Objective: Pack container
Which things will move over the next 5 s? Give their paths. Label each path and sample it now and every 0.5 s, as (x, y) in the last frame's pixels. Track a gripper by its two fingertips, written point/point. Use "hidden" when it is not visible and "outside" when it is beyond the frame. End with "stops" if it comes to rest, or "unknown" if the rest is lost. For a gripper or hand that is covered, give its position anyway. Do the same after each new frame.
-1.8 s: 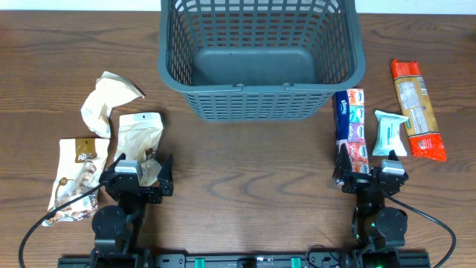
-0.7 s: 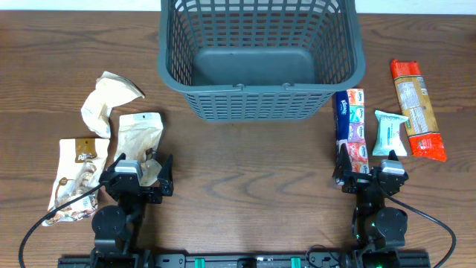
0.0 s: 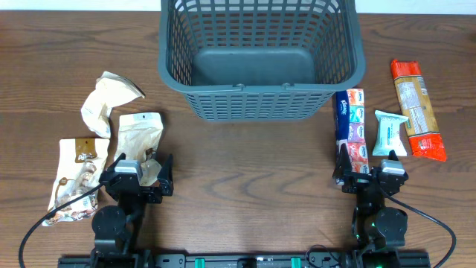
Kleenex tissue multipack: (352, 137) (352, 137) (352, 137) (352, 137) (352, 137) (352, 137) (352, 137) (352, 137) (352, 135) (372, 117) (418, 74)
robot's right gripper: (346, 146)/(386, 151) (343, 150)/(380, 155) (364, 141)/(411, 144) (361, 134)/(405, 128) (354, 122)/(393, 115) (343, 126)/(378, 121) (335, 142)/(368, 138) (335, 138)/(365, 135) (331, 139)/(361, 137) (348, 130)/(353, 130) (422, 76)/(430, 78)

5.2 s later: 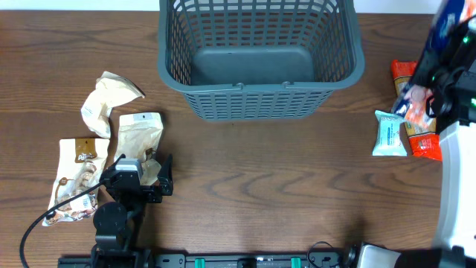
Kleenex tissue multipack: (434, 57) (398, 31) (272, 22) (256, 59) (256, 80) (251, 83) stops
robot's right gripper: (429, 54)/(437, 56) outside (264, 19)/(268, 10) (252, 78)/(254, 71) (254, 92)/(263, 59) (341, 2)/outside (395, 84)/(435, 83) (381, 124)/(416, 127) (376, 127)/(409, 130) (372, 131)/(399, 134) (371, 131)/(399, 133)

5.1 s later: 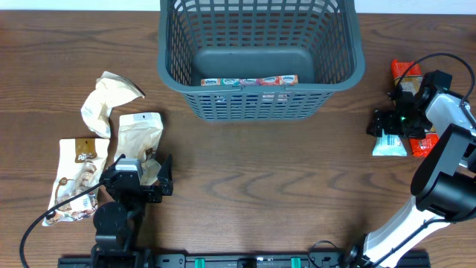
teal wipes packet: (390, 134) (395, 118) (393, 46) (326, 28) (290, 63) (277, 75) stops
robot's right gripper: (372, 131)/(399, 133) (379, 132)/(381, 133) (424, 6)/(427, 6) (297, 25)/(298, 22) (272, 66)/(273, 64) (267, 93)/(271, 61) outside (467, 55)/outside (415, 97)/(449, 99) (398, 107)/(429, 109) (403, 107)/(417, 108)

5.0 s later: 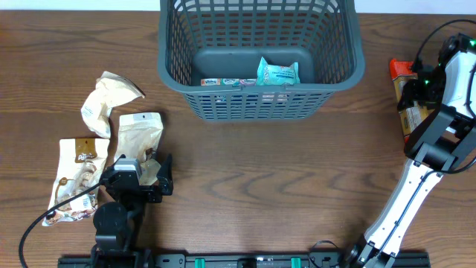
teal wipes packet: (278, 74) (278, 74) (278, 74) (278, 74) (277, 75) (282, 63) (283, 56) stops
red-ended spaghetti pack: (414, 108) (408, 83) (418, 22) (334, 10) (262, 43) (249, 65) (255, 70) stops
robot's left gripper: (126, 155)/(165, 157) (126, 155)/(165, 157) (126, 155)/(165, 157) (126, 155)/(165, 157) (126, 155)/(165, 157) (126, 155)/(165, 157) (124, 159)/(162, 159) (78, 128)/(127, 120) (97, 131)/(140, 126) (98, 123)/(140, 119) (98, 118)/(140, 114)
robot's right gripper: (403, 107)/(419, 108) (386, 85)/(394, 85) outside outside (247, 45)/(249, 39) (248, 72)/(255, 48) outside (443, 22)/outside (403, 55)/(440, 62) (381, 67)/(415, 76) (373, 91)/(408, 100)

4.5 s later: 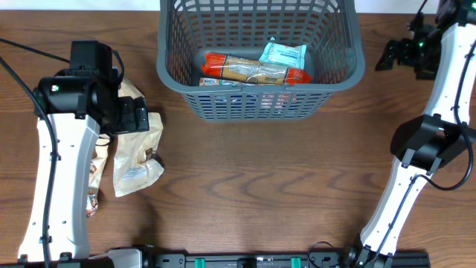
flat beige pouch: (138, 153) (138, 153) (138, 153) (139, 154) (139, 154) (140, 155) (134, 110) (126, 54) (194, 26) (241, 37) (239, 63)
robot's left gripper: (98, 122)/(140, 118) (98, 118)/(140, 114) (112, 135)/(150, 133) (125, 156)/(160, 153) (128, 154)/(162, 151) (140, 159)/(151, 158) (130, 127)/(133, 126) (113, 60)/(117, 59) outside (249, 53)/(251, 55) (233, 41)/(244, 67)
robot's right gripper: (379, 69)/(413, 77) (373, 92)/(409, 101) (363, 94)/(400, 100) (362, 92)/(399, 98) (362, 93)/(399, 99) (362, 93)/(399, 99) stops

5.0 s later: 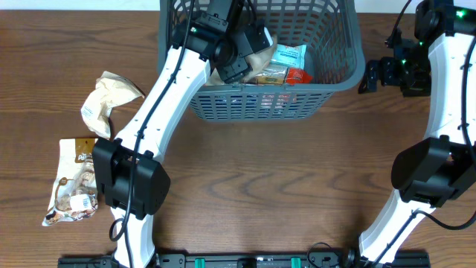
crumpled beige pouch: (107, 100) (107, 100) (107, 100) (107, 100) (107, 100) (109, 102) (115, 104) (118, 106) (119, 110) stops
robot's left gripper: (233, 41)/(244, 67) (219, 14)/(239, 54) (51, 9)/(111, 24) (49, 74)/(93, 75) (70, 92)/(107, 93) (71, 95)/(106, 97) (80, 104)/(114, 107) (101, 105)/(112, 106) (109, 109)/(109, 109) (81, 71)/(82, 71) (81, 96)/(108, 98)

